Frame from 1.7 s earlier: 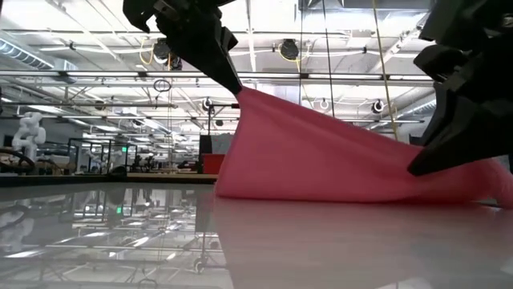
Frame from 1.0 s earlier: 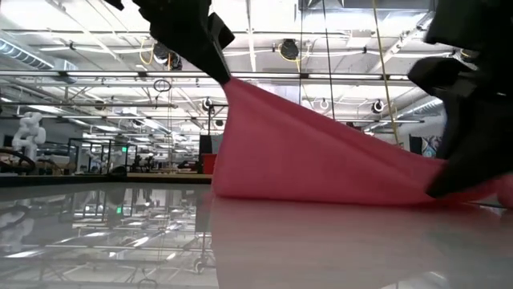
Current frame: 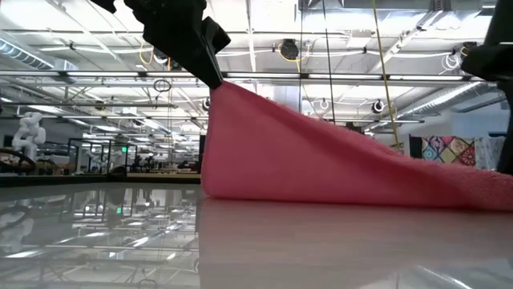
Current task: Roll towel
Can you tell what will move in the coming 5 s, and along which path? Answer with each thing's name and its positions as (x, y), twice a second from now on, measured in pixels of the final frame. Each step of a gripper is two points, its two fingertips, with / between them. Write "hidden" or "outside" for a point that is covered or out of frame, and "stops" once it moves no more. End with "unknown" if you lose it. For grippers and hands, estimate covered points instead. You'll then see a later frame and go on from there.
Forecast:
pink towel: (330, 161) (342, 156) (351, 156) (354, 172) (355, 188) (358, 189) stops
robot's left gripper: (218, 85)/(218, 85) (203, 89)/(202, 89) (195, 88)/(195, 88) (234, 116)/(234, 116) (236, 161)/(235, 161) (242, 154)/(242, 158) (262, 156)/(257, 156) (256, 208)/(252, 209) (246, 212)/(244, 214) (246, 213)/(243, 215) (251, 211)/(246, 213)
robot's right gripper: outside/(502, 179) outside (498, 102)/(498, 102) (419, 132)/(419, 132) (436, 141)/(425, 135) (456, 175)/(443, 168) (429, 181)/(419, 175) (429, 194)/(427, 193) (430, 148)/(430, 148) (446, 181)/(444, 179) (397, 158)/(393, 157)

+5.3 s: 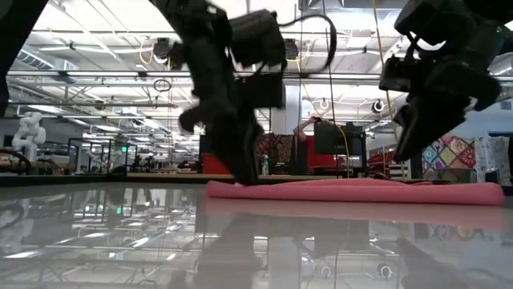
pink towel: (354, 191) (354, 191) (343, 191) (332, 191) (329, 191) stops
robot's left gripper: (257, 182)/(254, 183) (289, 128)/(289, 125) (284, 192)/(285, 191) (273, 184)/(275, 183) (308, 137)/(313, 131) (280, 153)/(284, 149) (254, 193)/(258, 194) (254, 195)/(258, 195) (251, 193)/(250, 196) (259, 171)/(258, 174) (280, 155)/(282, 154)
robot's right gripper: (402, 158)/(396, 161) (428, 144)/(418, 154) (461, 189)/(450, 193) outside/(499, 177) outside/(511, 163) (463, 141)/(450, 146) (404, 160)/(402, 161) (407, 204)/(403, 204) (427, 195)/(423, 203) (384, 138)/(381, 156) (385, 168)/(377, 173)

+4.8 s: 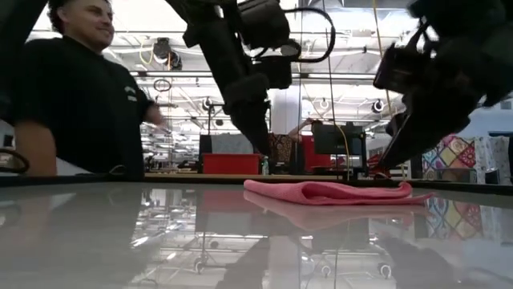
pink towel: (330, 193) (321, 193) (312, 193) (303, 193) stops
robot's left gripper: (267, 152)/(268, 152) (296, 185)/(300, 185) (277, 206)/(276, 208) (252, 190)/(250, 190) (265, 127)/(265, 121) (284, 105)/(286, 96) stops
robot's right gripper: (385, 161)/(380, 167) (377, 170)/(369, 173) (373, 198)/(368, 202) (371, 185)/(369, 193) (359, 97)/(353, 113) (384, 70)/(372, 87) (395, 82)/(383, 98) (400, 84)/(386, 99) (400, 85)/(387, 101) (412, 100)/(397, 114) (427, 142)/(406, 156)

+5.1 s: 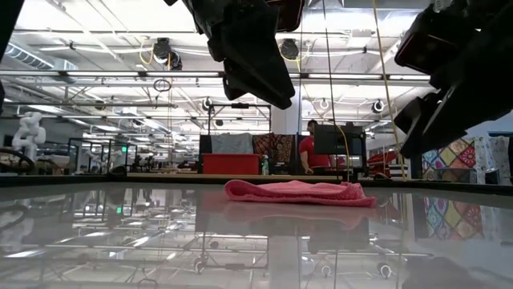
robot's left gripper: (286, 104)/(288, 94) (285, 104)/(288, 95) (313, 85)/(316, 74) (352, 42)/(358, 28) (348, 51)/(354, 39) (299, 103)/(301, 96) (276, 139)/(276, 135) (261, 148)/(261, 144) (250, 139)/(249, 135) (252, 136)/(252, 131) (257, 132)/(257, 126)
robot's right gripper: (425, 139)/(404, 154) (451, 127)/(422, 144) (453, 127)/(423, 144) (453, 126)/(423, 144) (450, 126)/(421, 144) (446, 126)/(419, 144) (434, 119)/(409, 139) (430, 121)/(403, 140) (423, 122)/(398, 140) (409, 123)/(387, 140) (407, 123)/(386, 141)

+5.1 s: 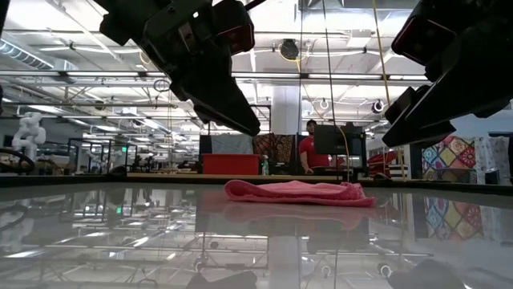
pink towel: (299, 193) (299, 193) (299, 193) (299, 193) (299, 193) (299, 193) (299, 193) (299, 193) (299, 193) (301, 194) (312, 188)
robot's left gripper: (257, 132)/(256, 126) (257, 132)/(256, 126) (257, 132)/(256, 126) (257, 132)/(256, 126) (254, 133)/(252, 127) (234, 149)/(229, 145) (243, 163)/(238, 163) (246, 174)/(239, 177) (246, 175)/(235, 178) (250, 194)/(237, 199) (252, 202)/(239, 209)
robot's right gripper: (407, 123)/(386, 141) (407, 124)/(386, 141) (407, 124)/(386, 141) (408, 124)/(386, 141) (408, 124)/(386, 141) (410, 124)/(387, 140) (389, 153)/(361, 160) (352, 182)/(332, 172) (364, 214)/(350, 206) (352, 207)/(352, 207) (349, 166)/(349, 166)

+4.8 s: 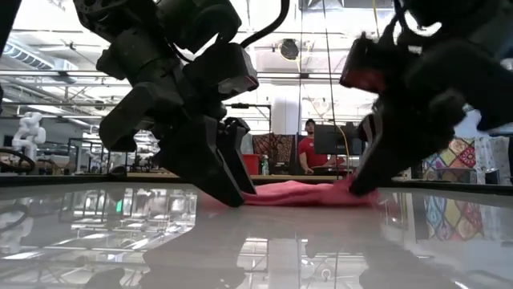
pink towel: (305, 193) (322, 180) (322, 181) (324, 182) (328, 181) (331, 179) (324, 181) (320, 184) (322, 181) (326, 182) (328, 183)
robot's left gripper: (251, 202)/(238, 209) (256, 198)/(247, 207) (247, 206)/(246, 206) (251, 169)/(251, 169) (258, 168)/(258, 168) (249, 178)/(249, 178) (246, 181)/(246, 181) (241, 186)/(241, 186) (252, 201)/(252, 201) (256, 192)/(256, 192) (251, 188)/(251, 188)
robot's right gripper: (353, 191)/(353, 191) (360, 158)/(360, 158) (368, 161)/(368, 161) (393, 182)/(393, 182) (404, 190)/(404, 191) (411, 173)/(411, 173) (390, 170)/(390, 170) (366, 172)/(366, 172) (356, 144)/(355, 147) (363, 147)/(361, 169) (367, 151)/(363, 177)

